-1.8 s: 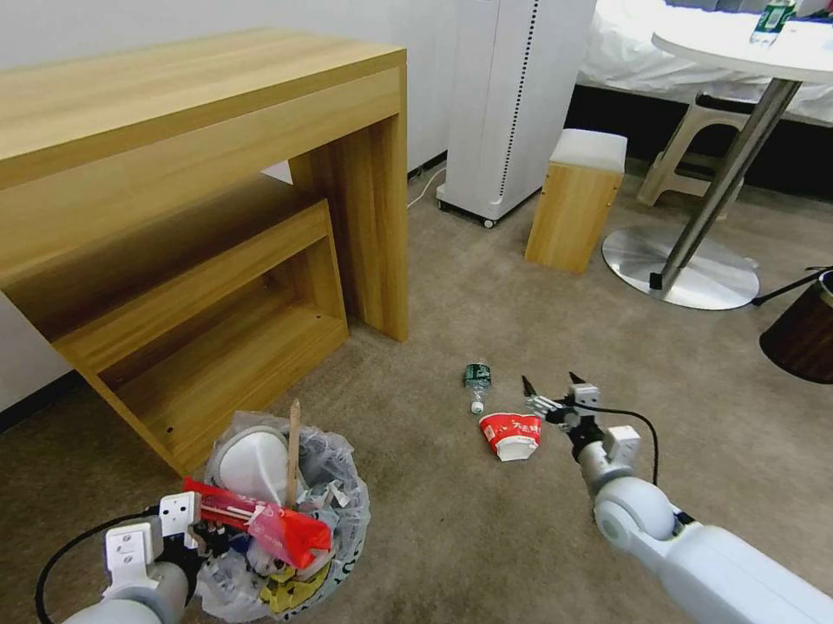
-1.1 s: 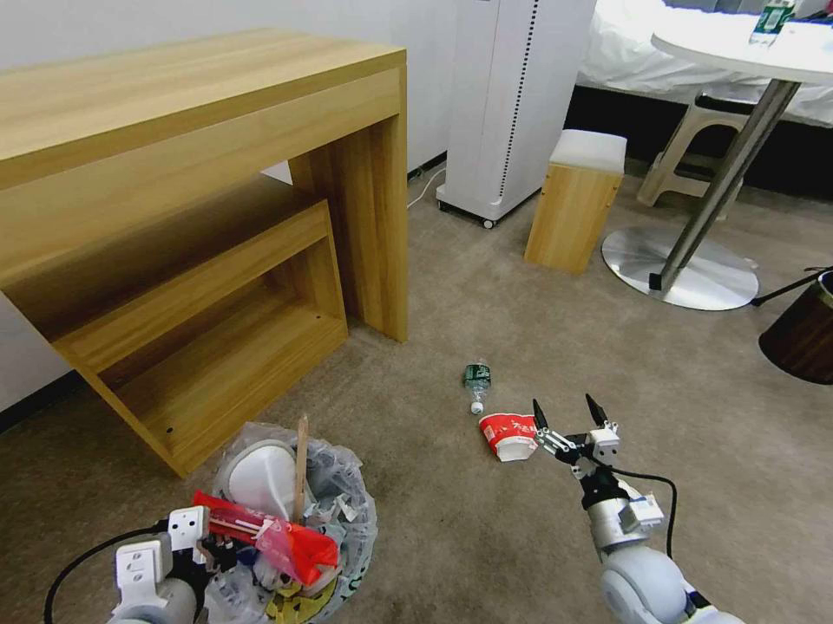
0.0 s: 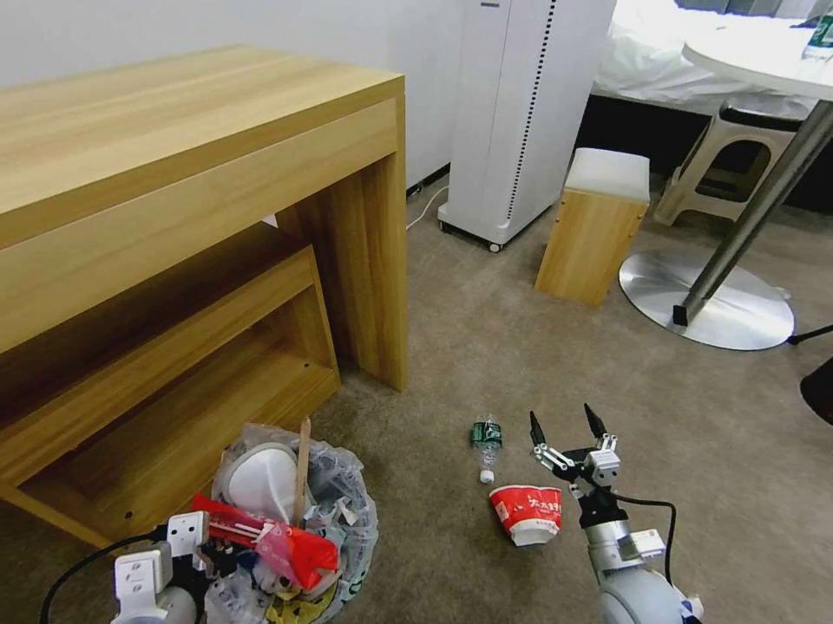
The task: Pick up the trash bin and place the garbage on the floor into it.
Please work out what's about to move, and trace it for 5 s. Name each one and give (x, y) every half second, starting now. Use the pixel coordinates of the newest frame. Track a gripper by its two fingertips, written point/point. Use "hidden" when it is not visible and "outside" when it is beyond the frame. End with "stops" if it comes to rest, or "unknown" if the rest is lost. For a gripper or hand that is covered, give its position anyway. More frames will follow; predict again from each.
trash bin with plastic liner: (288, 530) (288, 533) (289, 535) (289, 539) (289, 537) (289, 539) (289, 538) (288, 536) (288, 535) (275, 538) (270, 541)
red paper bowl: (527, 513) (527, 511) (524, 511) (523, 511) (523, 511) (503, 504) (478, 498) (452, 493) (427, 488) stops
blue paper cup: (672, 603) (670, 601) (667, 601) (666, 601) (666, 601) (640, 583) (611, 565) (583, 547) (555, 530) stops
robot's left gripper: (227, 530)/(227, 530) (226, 533)/(226, 533) (227, 535)/(228, 535) (227, 540)/(228, 540) (227, 537)/(227, 537) (228, 540)/(228, 540) (228, 538)/(228, 538) (227, 535)/(227, 535) (227, 533)/(227, 533) (218, 539)/(219, 539) (204, 551)/(204, 551)
robot's right gripper: (586, 408)/(532, 415) (573, 414)/(521, 422) (568, 416)/(515, 425) (566, 417)/(513, 428) (569, 415)/(515, 427) (577, 415)/(523, 427) (592, 411)/(537, 420) (608, 410)/(552, 416) (604, 417)/(549, 423) (574, 416)/(521, 424) (497, 426)/(459, 439)

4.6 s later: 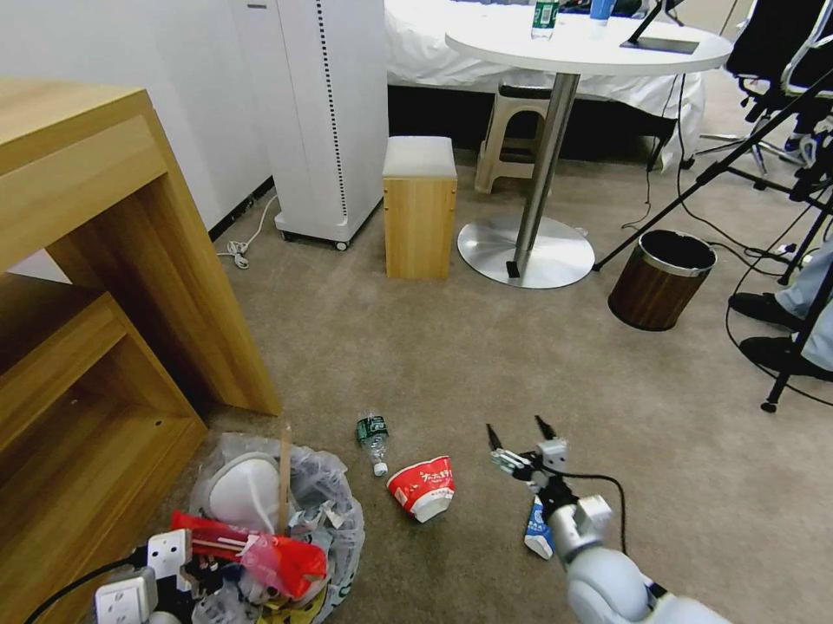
trash bin with plastic liner: (272, 540) (269, 541) (267, 543) (264, 545) (265, 545) (266, 546) (266, 547) (267, 549) (263, 552) (259, 554) (257, 554)
red paper bowl: (422, 487) (422, 487) (422, 487) (422, 487) (422, 520) (422, 532) stops
blue paper cup: (549, 527) (549, 527) (549, 527) (549, 527) (556, 563) (558, 576) stops
robot's left gripper: (213, 541)/(214, 541) (205, 551)/(205, 550) (207, 550)/(208, 550) (204, 552)/(205, 552) (205, 553)/(205, 553) (205, 556)/(205, 556) (204, 561)/(204, 561) (206, 559)/(206, 558) (206, 557)/(206, 557) (200, 566)/(200, 565) (196, 568)/(196, 568)
robot's right gripper: (555, 417)/(504, 426) (497, 431)/(462, 451) (516, 387)/(474, 407) (507, 392)/(465, 413) (505, 397)/(463, 418) (479, 421)/(442, 443) (469, 486)/(436, 514) (506, 453)/(496, 508) (504, 428)/(502, 481) (473, 461)/(473, 513) (453, 478)/(449, 528)

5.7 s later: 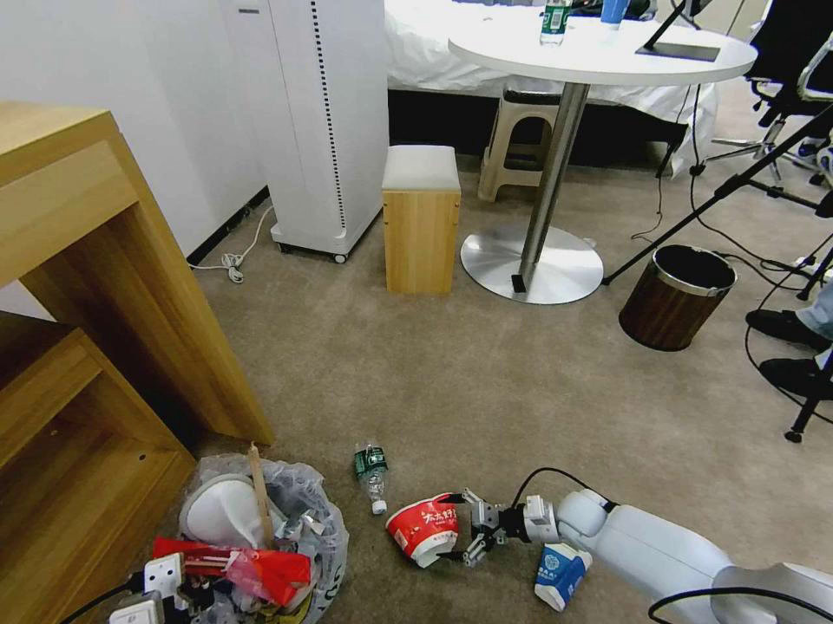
trash bin with plastic liner: (255, 555) (256, 554) (258, 552) (258, 551) (255, 547) (247, 547) (241, 548) (234, 548) (227, 547) stops
red paper bowl: (423, 529) (423, 529) (423, 530) (419, 521) (413, 504) (392, 442) (322, 456) (252, 469) (218, 508) (238, 531) (257, 527)
robot's left gripper: (196, 570)/(196, 570) (196, 567)/(196, 567) (196, 563)/(197, 563) (196, 558)/(196, 558) (192, 552)/(192, 552) (187, 553)/(187, 553) (181, 538)/(181, 538) (165, 549)/(165, 549) (161, 551)/(161, 551) (159, 558)/(159, 558) (159, 560)/(160, 560)
robot's right gripper: (440, 504)/(439, 556) (429, 505)/(426, 556) (431, 512)/(426, 559) (429, 508)/(425, 527) (418, 503)/(418, 504) (402, 444)/(402, 445) (354, 433)/(354, 433) (277, 453)/(277, 453) (228, 528)/(228, 528) (269, 546)/(268, 546) (278, 540)/(278, 540)

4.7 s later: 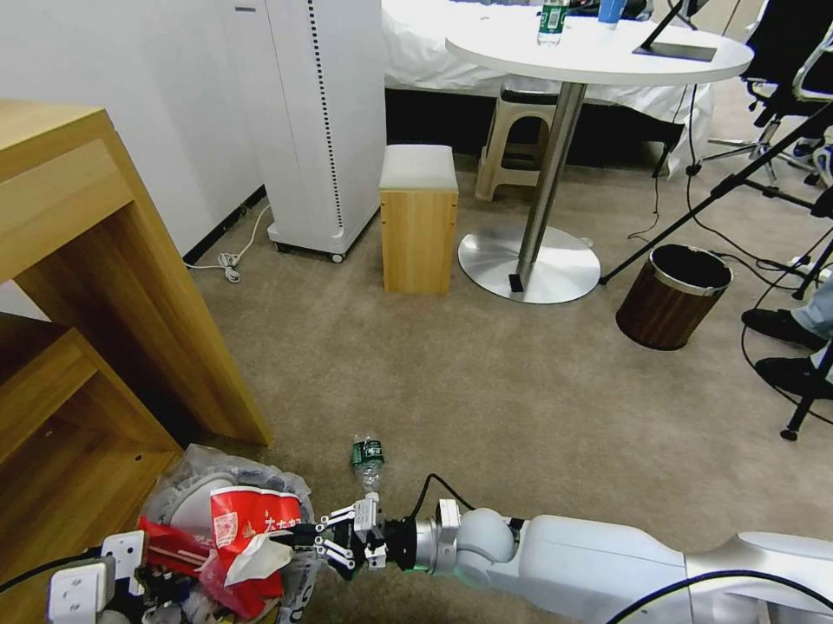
trash bin with plastic liner: (221, 549) (221, 547) (220, 548) (220, 548) (220, 547) (224, 555) (227, 557) (226, 559) (221, 565) (224, 562) (240, 555)
red paper bowl: (254, 532) (259, 524) (250, 517) (245, 521) (243, 532) (243, 548) (244, 550) (245, 553) (243, 565) (248, 570) (262, 570)
robot's left gripper: (159, 559)/(159, 559) (160, 562)/(160, 562) (159, 564)/(159, 564) (160, 557)/(161, 557) (159, 560)/(159, 560) (158, 571)/(158, 571) (158, 575)/(158, 575) (155, 576)/(156, 576) (150, 589)/(151, 589) (152, 581)/(153, 581) (171, 569)/(171, 568)
robot's right gripper: (276, 539)/(276, 540) (275, 525)/(275, 525) (255, 520)/(255, 520) (273, 519)/(266, 535) (284, 494)/(265, 545) (289, 490)/(267, 559) (293, 478)/(271, 546) (295, 470)/(274, 538) (289, 476)/(270, 550) (314, 397)/(288, 460) (468, 329)/(422, 351)

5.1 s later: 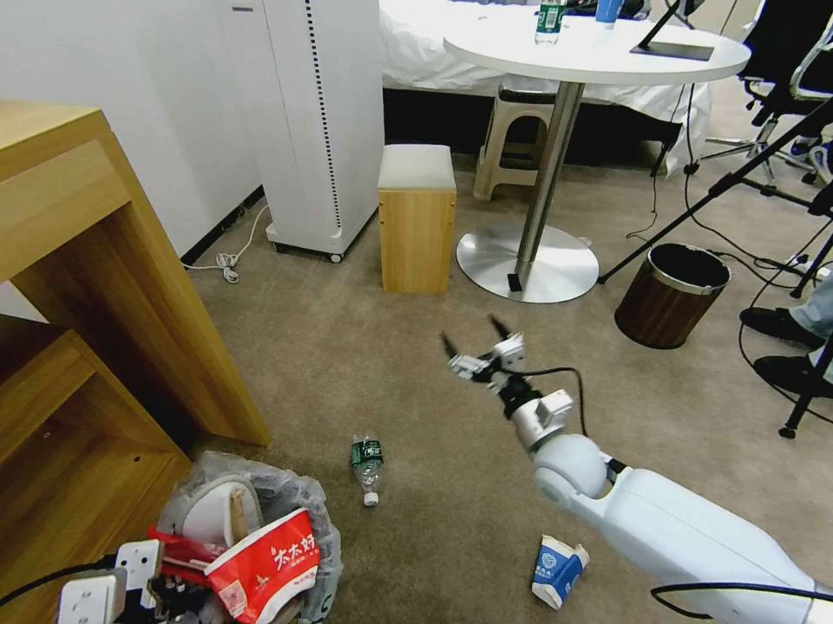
trash bin with plastic liner: (243, 554) (236, 559) (229, 564) (226, 565) (228, 560) (232, 554) (229, 550) (228, 552) (227, 553) stops
robot's left gripper: (175, 569)/(175, 569) (169, 583)/(169, 583) (158, 587)/(158, 587) (154, 585)/(154, 585) (160, 576)/(160, 576) (162, 571)/(163, 571) (161, 567)/(161, 567) (160, 566)/(161, 566) (159, 570)/(159, 570) (160, 574)/(160, 574) (163, 577)/(163, 577)
robot's right gripper: (495, 313)/(446, 331) (536, 415)/(486, 420) (521, 490)/(498, 547) (566, 519)/(564, 586) (585, 542)/(598, 608) (591, 525)/(594, 585) (566, 515)/(565, 571) (563, 531)/(562, 589) (555, 537)/(556, 597) (566, 550)/(569, 612) (565, 556)/(567, 616)

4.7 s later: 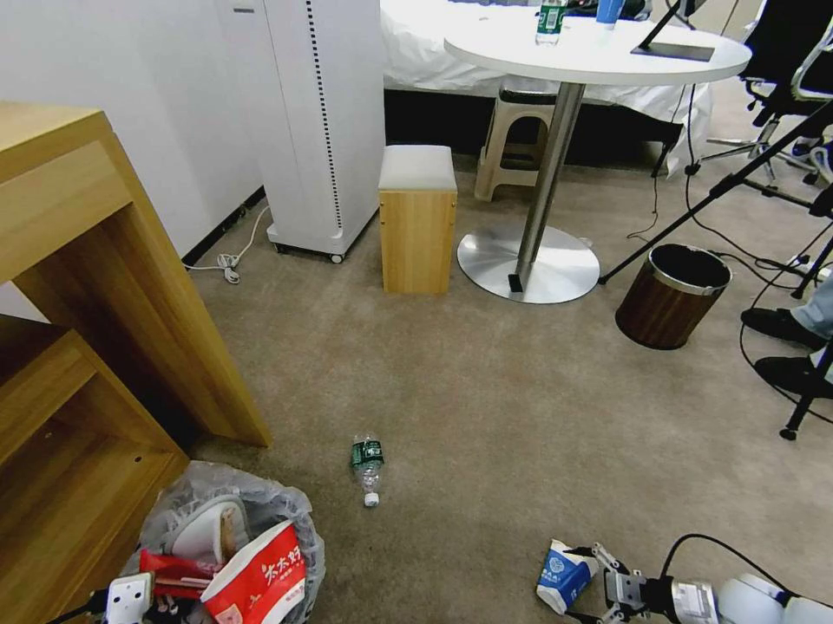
trash bin with plastic liner: (228, 559) (227, 558) (226, 557) (223, 554) (222, 552) (219, 550) (213, 547) (206, 561) (201, 572) (197, 583) (194, 586)
red paper bowl: (258, 579) (256, 577) (254, 575) (252, 574) (251, 571) (250, 569) (247, 564) (239, 589) (234, 607) (232, 616) hidden
blue paper cup: (565, 576) (563, 569) (561, 562) (556, 555) (542, 530) (481, 465) (362, 381) (224, 499) (205, 563) (220, 596) (239, 588)
robot's left gripper: (161, 578)/(161, 578) (162, 578)/(163, 578) (160, 574)/(161, 574) (156, 570)/(157, 570) (155, 568)/(155, 568) (149, 563)/(150, 563) (146, 562)/(146, 562) (130, 580)/(130, 580) (131, 601)/(131, 601) (123, 617)/(123, 617) (121, 609)/(122, 609)
robot's right gripper: (566, 554)/(569, 615) (563, 554)/(563, 612) (558, 550)/(554, 596) (535, 546)/(532, 565) (525, 534)/(525, 534) (469, 421)/(469, 421) (335, 377)/(335, 377) (188, 489)/(188, 490) (171, 589)/(171, 589) (199, 589)/(199, 590) (223, 552)/(220, 560)

